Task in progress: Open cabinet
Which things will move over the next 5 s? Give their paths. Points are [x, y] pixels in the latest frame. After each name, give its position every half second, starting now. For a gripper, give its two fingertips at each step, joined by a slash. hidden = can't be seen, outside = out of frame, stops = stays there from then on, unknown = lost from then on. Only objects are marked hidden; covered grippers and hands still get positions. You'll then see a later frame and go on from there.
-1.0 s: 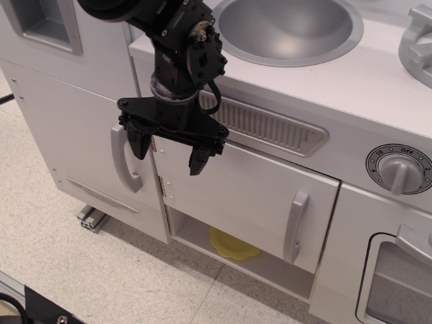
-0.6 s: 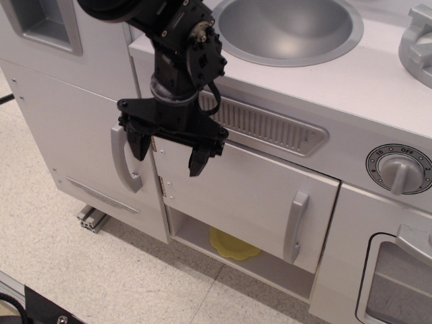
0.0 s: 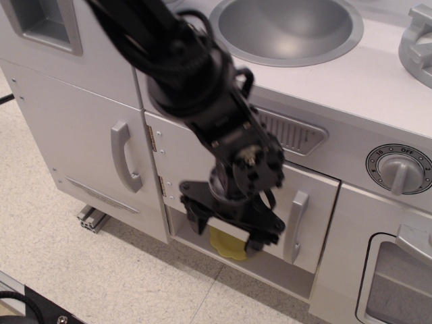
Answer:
white cabinet door with gray handle: [242, 194] [242, 194] [242, 194] [241, 196] [234, 206] [231, 209] [228, 212] [227, 213] [225, 215] [210, 226] [161, 237]
black robot gripper: [198, 234]/[250, 254] [236, 239]/[286, 260] [261, 225]/[311, 244] [271, 232]/[296, 243] [264, 252]/[281, 259] [228, 224]/[264, 240] [192, 196]/[248, 222] [233, 200]/[286, 225] [273, 205]/[323, 227] [239, 217]/[289, 238] [175, 211]/[221, 232]

